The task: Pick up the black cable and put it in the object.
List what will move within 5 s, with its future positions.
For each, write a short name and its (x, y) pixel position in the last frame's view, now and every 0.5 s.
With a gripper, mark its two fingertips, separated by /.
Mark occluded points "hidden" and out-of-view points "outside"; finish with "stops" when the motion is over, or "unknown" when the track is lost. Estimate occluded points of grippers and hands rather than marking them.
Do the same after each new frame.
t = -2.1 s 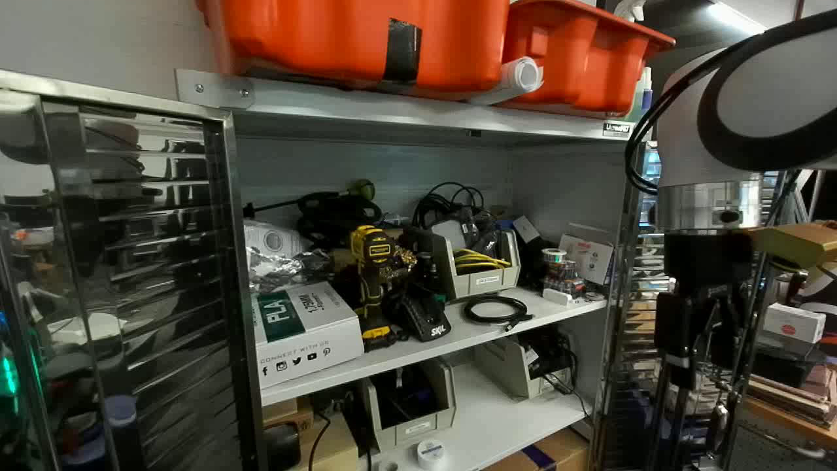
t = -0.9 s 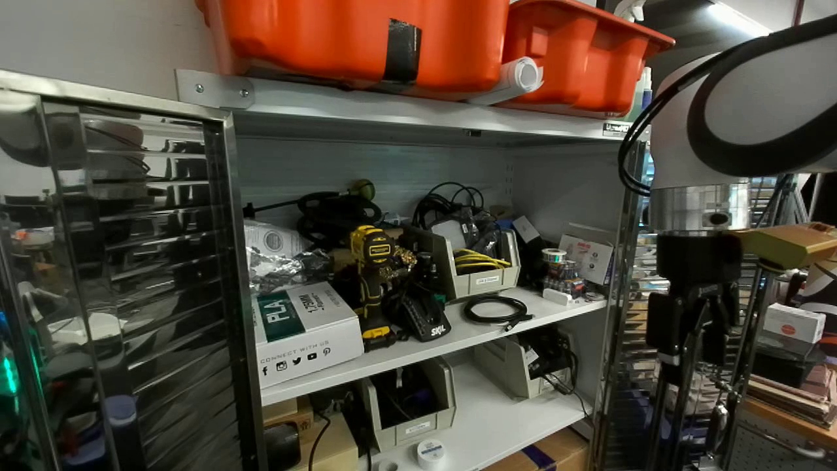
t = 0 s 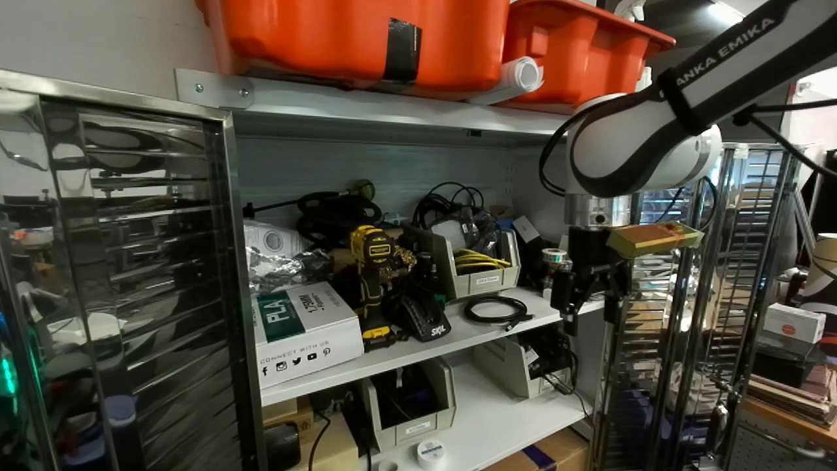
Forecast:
gripper: (610, 322)/(573, 334) (585, 312)/(550, 322) (561, 321)/(522, 315) (548, 317)/(511, 302) (548, 315)/(512, 298) (547, 323)/(510, 305) (532, 321)/(495, 304) (526, 333)/(499, 322) (520, 330)/(512, 326) (526, 334)/(517, 331) (534, 316)/(526, 313)

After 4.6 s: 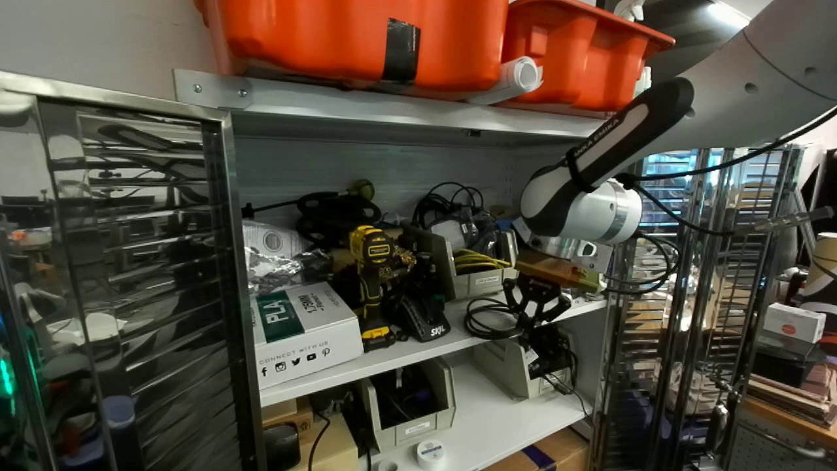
coiled black cable: (497, 319) (502, 298) (494, 269) (486, 239) (476, 230) (466, 223) (460, 220) (465, 229) (470, 233) (474, 239) (476, 239)
gripper: (528, 334)/(520, 331) (535, 312)/(527, 309) (527, 289)/(519, 286) (516, 252)/(509, 248) (502, 243)/(496, 239) (482, 237)/(476, 233) (482, 240)/(477, 236) (492, 245)/(474, 233) (488, 239)/(460, 220) (497, 236)/(466, 218) (538, 252)/(501, 241)

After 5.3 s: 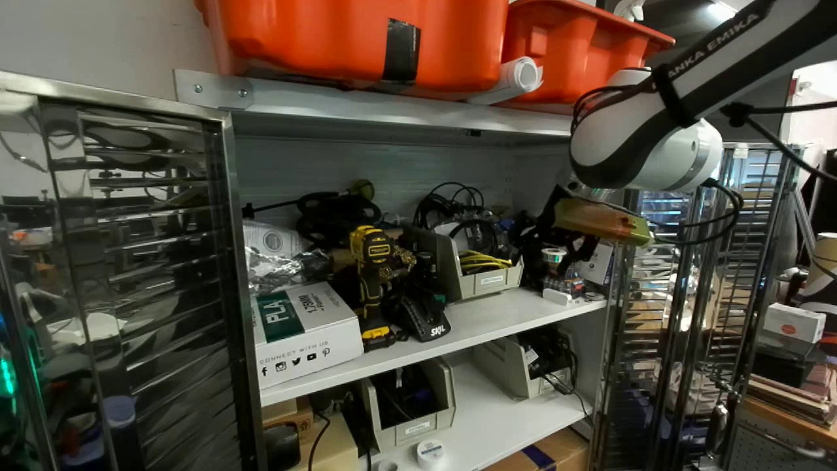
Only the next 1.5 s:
gripper: (558, 273)/(515, 264) (603, 306)/(550, 301) (655, 326)/(596, 329) (693, 316)/(630, 323)

